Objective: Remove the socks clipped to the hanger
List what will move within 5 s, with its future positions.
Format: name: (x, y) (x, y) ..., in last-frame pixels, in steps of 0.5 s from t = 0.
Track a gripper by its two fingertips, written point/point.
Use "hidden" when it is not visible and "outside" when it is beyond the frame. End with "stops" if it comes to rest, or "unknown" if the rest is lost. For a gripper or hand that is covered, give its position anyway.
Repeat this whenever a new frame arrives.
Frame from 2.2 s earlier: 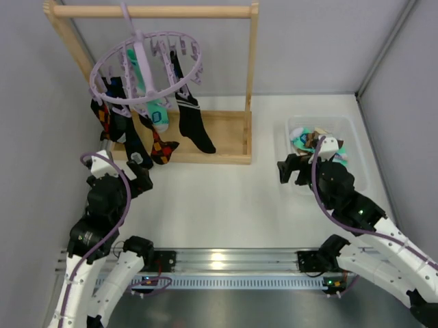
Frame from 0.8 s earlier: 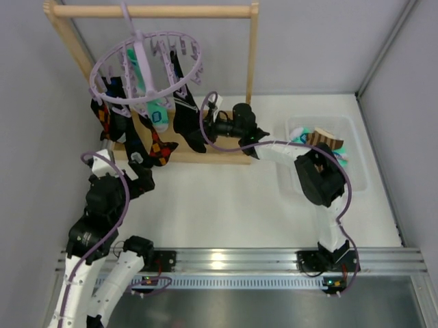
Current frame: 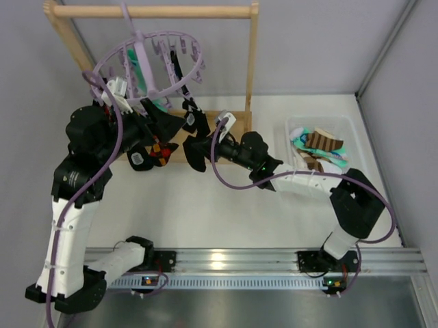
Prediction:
black sock with white stripes: (196, 139) (195, 145) (195, 149) (195, 149) (194, 150) (195, 157) (207, 174) (259, 166) (318, 150) (323, 158) (326, 154)
black sock with blue marks and lettering: (129, 135) (127, 133) (122, 125) (121, 123) (122, 122) (122, 122) (121, 123) (123, 126) (126, 132) stops
robot's left gripper: (163, 122)/(183, 119) (180, 108)/(207, 105) (166, 101)/(196, 95) (161, 100)/(188, 94) (160, 102)/(183, 97) (165, 100)/(175, 99) (167, 99)/(175, 97) (175, 105)/(204, 102) (174, 138)/(199, 142) (127, 154)/(155, 154) (108, 161)/(135, 155)
robot's right gripper: (192, 144)/(192, 143) (194, 156)/(194, 155) (196, 160)/(196, 159) (195, 160)/(196, 160) (194, 162)/(195, 161) (194, 162)/(194, 162) (207, 175)/(208, 174) (254, 154)/(255, 154) (321, 127)/(322, 127) (286, 129)/(308, 129) (188, 166)/(202, 147)

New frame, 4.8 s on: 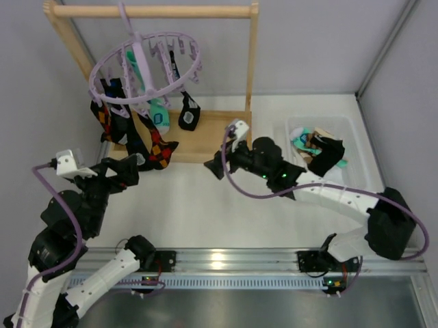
red and orange argyle sock: (158, 145) (157, 141) (156, 143) (155, 142) (168, 153) (177, 158) (172, 161) (167, 164) (174, 177) (235, 161) (317, 148)
robot's left gripper: (108, 161)/(135, 154) (115, 160)/(141, 156) (129, 158)/(155, 158) (111, 155)/(138, 149) (129, 128)/(159, 120) (137, 120)/(166, 113) (140, 116)/(167, 109) (141, 111)/(160, 104) (145, 106)/(152, 104) (152, 120)/(180, 116) (141, 159)/(168, 159)
robot's right gripper: (205, 162)/(221, 146) (165, 152)/(178, 133) (164, 150)/(172, 135) (158, 145)/(158, 144) (174, 159)/(175, 159) (179, 165)/(180, 165) (175, 171)/(176, 171) (168, 175)/(169, 174) (168, 177)/(168, 177) (243, 148)/(243, 147) (323, 127)/(323, 127)

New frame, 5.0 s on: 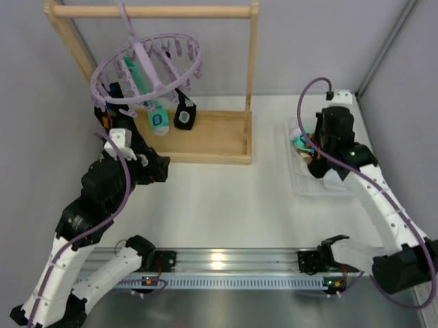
red and orange argyle sock: (107, 126) (107, 126) (107, 126) (107, 126) (107, 126) (107, 126) (107, 126) (105, 127) (109, 128) (117, 127) (147, 126)
black sock with grey patch: (183, 104) (183, 104) (183, 104) (183, 104) (183, 104) (183, 105) (183, 106) (183, 106) (183, 106) (180, 107) (168, 105)
teal patterned sock: (151, 102) (151, 102) (151, 102) (151, 102) (151, 102) (151, 102) (151, 103) (151, 103) (151, 103) (148, 107) (134, 108)
robot's left gripper: (142, 158)/(168, 157) (126, 169)/(153, 163) (140, 172)/(166, 164) (141, 172)/(161, 161) (135, 156)/(152, 143) (122, 161)/(144, 147) (110, 160)/(135, 148) (99, 147)/(124, 138) (104, 131)/(111, 130) (123, 124)/(123, 124) (159, 146)/(159, 146)
robot's right gripper: (322, 127)/(323, 127) (302, 138)/(328, 140) (274, 147)/(294, 142) (268, 156)/(285, 147) (266, 159)/(281, 147) (267, 160)/(282, 147) (268, 163)/(282, 147) (268, 167)/(281, 149) (269, 168)/(282, 149) (270, 166)/(284, 148) (272, 164)/(286, 147)

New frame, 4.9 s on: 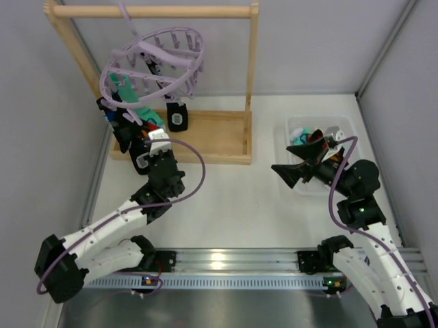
red and orange argyle sock: (142, 126) (172, 127) (187, 128) (202, 128) hidden hidden hidden hidden (188, 135) (192, 162) (219, 174)
black sock with blue marks and lettering: (130, 140) (132, 142) (135, 143) (143, 143) (144, 143) (144, 143) (143, 143) (142, 143) stops
black sock with grey patch: (171, 105) (152, 106) (148, 106) stops
teal patterned sock: (135, 106) (131, 119) (128, 123) (126, 124) (126, 125) (125, 125) (124, 124) stops
robot's left gripper: (154, 144)/(154, 144) (182, 141)/(182, 141) (191, 142)/(191, 142) (203, 132)/(203, 132) (204, 131)/(204, 131) (204, 131)/(204, 131) (201, 129)/(201, 129) (201, 135)/(201, 135) (201, 146)/(201, 146) (194, 162)/(194, 162) (219, 174)/(219, 174)
robot's right gripper: (272, 164)/(286, 147) (275, 153)/(288, 135) (231, 111)/(251, 95) (178, 115)/(200, 95) (170, 114)/(187, 95) (166, 110)/(181, 93) (170, 102)/(176, 95) (169, 105)/(174, 99) (166, 111)/(178, 99) (188, 115)/(209, 97) (260, 126)/(290, 115)

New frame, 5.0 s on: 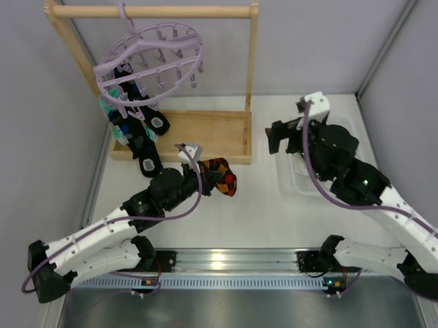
red and orange argyle sock: (222, 175) (284, 164) (319, 157) (322, 171) (320, 174) stops
black sock with blue marks and lettering: (139, 144) (138, 144) (138, 144) (138, 144) (138, 144) (138, 144) (138, 143) (140, 141) (139, 140) (163, 142) (190, 134)
black sock with grey patch: (146, 107) (146, 107) (146, 107) (146, 107) (146, 107) (146, 107) (146, 107) (146, 107) (146, 107) (145, 106) (144, 117)
teal patterned sock: (124, 122) (125, 121) (125, 121) (125, 121) (125, 121) (125, 121) (125, 121) (125, 121) (125, 121) (122, 124) (136, 131)
robot's left gripper: (222, 173)/(222, 173) (283, 159)/(283, 159) (322, 150)/(322, 150) (316, 155)/(332, 171) (276, 131)/(300, 143) (168, 164)/(194, 161) (126, 166)/(148, 156) (119, 155)/(141, 145) (131, 136)/(131, 136) (163, 144)/(163, 144) (204, 149)/(204, 149)
robot's right gripper: (267, 128)/(298, 118) (326, 149)/(360, 151) (351, 156)/(385, 161) (351, 158)/(385, 163) (343, 159)/(377, 162) (310, 157)/(341, 155) (281, 159)/(309, 152) (271, 164)/(297, 154) (268, 164)/(293, 154) (266, 163)/(290, 152) (259, 134)/(285, 121)

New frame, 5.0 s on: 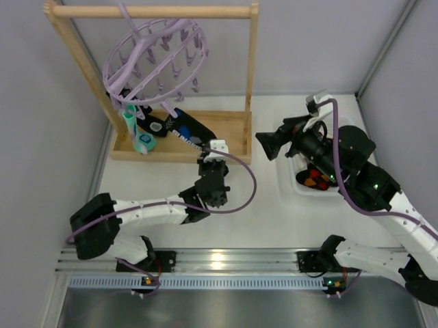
purple round clip hanger: (155, 60) (151, 59) (167, 57) (166, 58) (164, 58) stops
black sock with blue marks and lettering: (192, 133) (221, 133) (230, 141) (230, 141) (231, 141) (231, 141) (230, 145) (236, 161) (245, 179) (284, 175) (323, 149)
black sock with grey patch: (144, 118) (131, 124) (139, 126) (139, 126) (138, 125) (136, 124) (137, 125) (138, 126) (139, 126) (135, 124) (135, 124)
teal patterned sock: (138, 132) (159, 133) (168, 133) (166, 133) (164, 133) (163, 133) (164, 133) (166, 133) (167, 133) (162, 133) (162, 133)
robot's left gripper: (207, 148)/(207, 148) (231, 142)/(231, 142) (238, 141)/(238, 141) (239, 140)/(239, 140) (239, 140)/(239, 140) (239, 139)/(239, 139) (238, 139)/(238, 139) (235, 158)/(235, 158) (246, 168)/(246, 168) (274, 171)/(274, 171) (331, 140)/(331, 140)
robot's right gripper: (258, 132)/(284, 119) (226, 106)/(252, 91) (194, 111)/(213, 92) (197, 105)/(210, 90) (198, 96)/(207, 88) (194, 106)/(205, 96) (199, 96)/(202, 93) (194, 98)/(201, 93) (205, 120)/(225, 103) (278, 138)/(305, 127) (337, 141)/(367, 141)

